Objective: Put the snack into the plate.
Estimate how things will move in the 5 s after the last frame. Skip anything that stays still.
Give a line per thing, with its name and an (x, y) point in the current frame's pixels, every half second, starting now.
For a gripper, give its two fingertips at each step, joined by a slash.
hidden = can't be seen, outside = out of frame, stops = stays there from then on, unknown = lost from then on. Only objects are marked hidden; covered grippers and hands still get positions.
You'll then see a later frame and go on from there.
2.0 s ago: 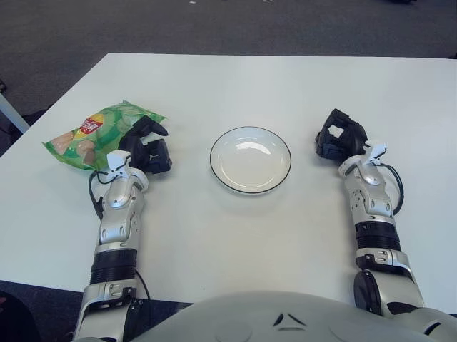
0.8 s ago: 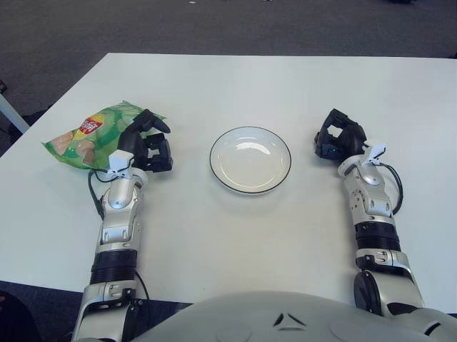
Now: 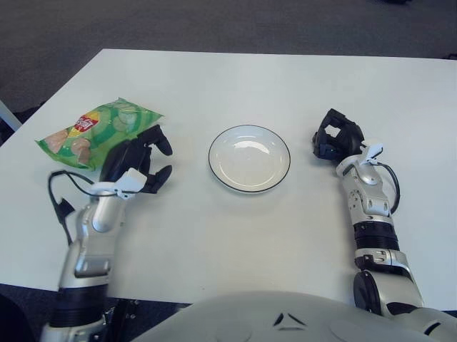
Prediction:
green bag of chips: (96, 133) (89, 136) (89, 136) (89, 136) (89, 136) (89, 136) (89, 136) (85, 130) (79, 126) stops
left gripper: (171, 167)/(171, 154) (152, 155)/(150, 139) (145, 142)/(135, 111) (135, 120)/(125, 68) (135, 125)/(119, 77) (136, 131)/(113, 86) (136, 136)/(107, 95) (132, 137)/(99, 94) (128, 135)/(91, 92) (126, 133)/(92, 96) (119, 131)/(96, 101)
right gripper: (316, 133)/(321, 130) (311, 133)/(316, 129) (309, 133)/(313, 130) stops

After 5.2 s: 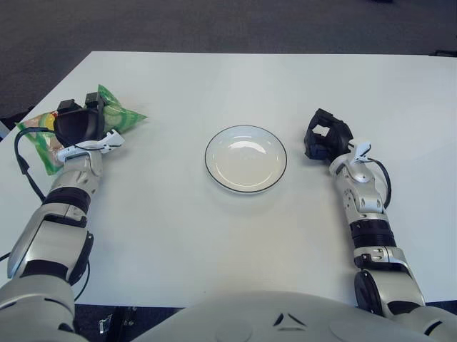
green bag of chips: (81, 127) (98, 122) (125, 109) (151, 96) (176, 83) (212, 84) (229, 90) (238, 105) (247, 122) (243, 130) (243, 132)
left gripper: (114, 130)/(99, 102) (127, 128)/(120, 100) (152, 120)/(151, 92) (176, 111)/(181, 83) (198, 102)/(207, 73) (228, 109)/(244, 83) (240, 118)/(261, 96) (248, 130)/(270, 109) (256, 142)/(278, 123) (256, 146)/(276, 125) (257, 147)/(276, 126)

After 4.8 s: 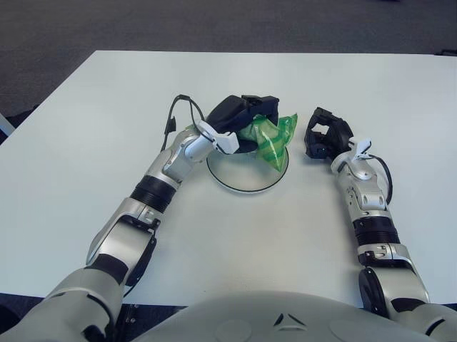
green bag of chips: (243, 131) (243, 133) (245, 135) (245, 139) (245, 142) stops
left gripper: (257, 147)/(276, 125) (256, 148)/(276, 127) (256, 151)/(276, 132) (247, 164)/(279, 133) (239, 176)/(282, 135) (216, 174)/(279, 123) (193, 130)/(264, 83) (179, 113)/(241, 51) (168, 105)/(195, 41) (159, 111)/(181, 49) (152, 129)/(162, 70)

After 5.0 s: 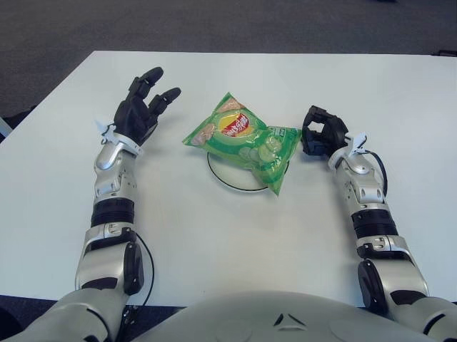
left gripper: (152, 129)/(162, 70) (152, 128)/(159, 94) (152, 123)/(159, 115) (152, 129)/(157, 123) (155, 130)/(160, 124) (159, 130)/(164, 125) (164, 131)/(168, 126) (166, 131)/(170, 127) (166, 132)/(170, 128) stops
right gripper: (304, 128)/(306, 125) (304, 128)/(306, 125) (304, 129)/(306, 125) (305, 129)/(307, 126) (306, 130)/(309, 126) (308, 129)/(310, 126) (310, 129)/(312, 125) (317, 127)/(321, 123) (323, 124)/(327, 121) stops

